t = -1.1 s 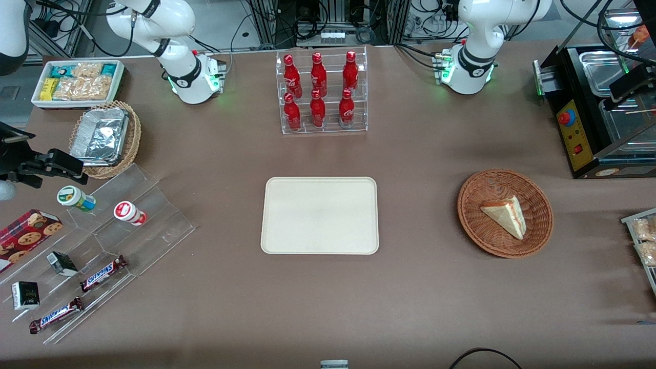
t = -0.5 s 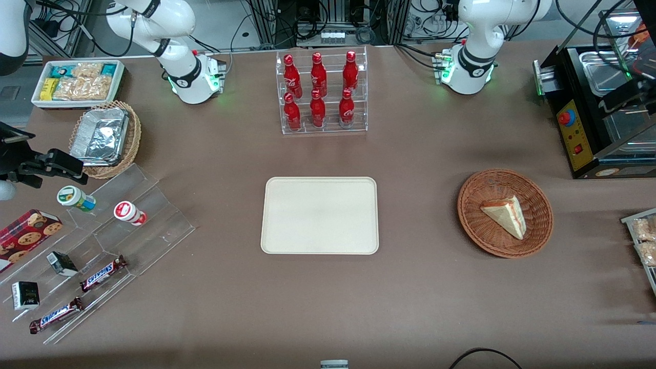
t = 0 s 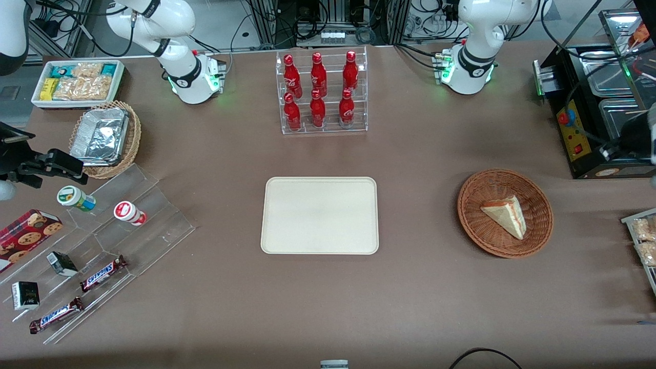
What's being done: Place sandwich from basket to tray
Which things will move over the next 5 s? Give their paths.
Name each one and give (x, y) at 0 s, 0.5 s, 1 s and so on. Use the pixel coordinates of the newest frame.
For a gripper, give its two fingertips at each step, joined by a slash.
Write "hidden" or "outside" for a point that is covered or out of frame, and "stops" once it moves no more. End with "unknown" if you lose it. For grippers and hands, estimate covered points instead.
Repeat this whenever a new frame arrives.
triangular sandwich: (506, 215) (506, 215) (506, 215) (506, 215) (506, 215) (505, 216) (503, 214) (489, 206) (456, 203) (413, 209) (374, 216)
gripper: (576, 164)/(610, 148) (550, 193)/(571, 170) (527, 203)/(543, 181) (513, 213)/(528, 192) (506, 215)/(521, 194) (503, 212)/(511, 200) (502, 208)/(506, 202) (493, 195)/(498, 191) (455, 185)/(460, 182) (406, 188)/(413, 186) (372, 201)/(378, 200)

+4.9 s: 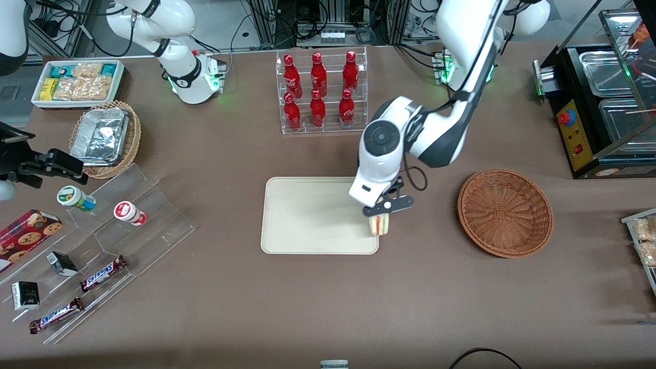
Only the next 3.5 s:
triangular sandwich: (378, 216) (359, 216) (351, 214) stops
gripper: (375, 198)/(381, 196) (357, 202)/(363, 200) (349, 200)/(355, 200) (341, 202)/(362, 200) (345, 199)/(374, 191) (392, 185)/(424, 169) (440, 156)/(475, 138) (515, 132)/(554, 116)

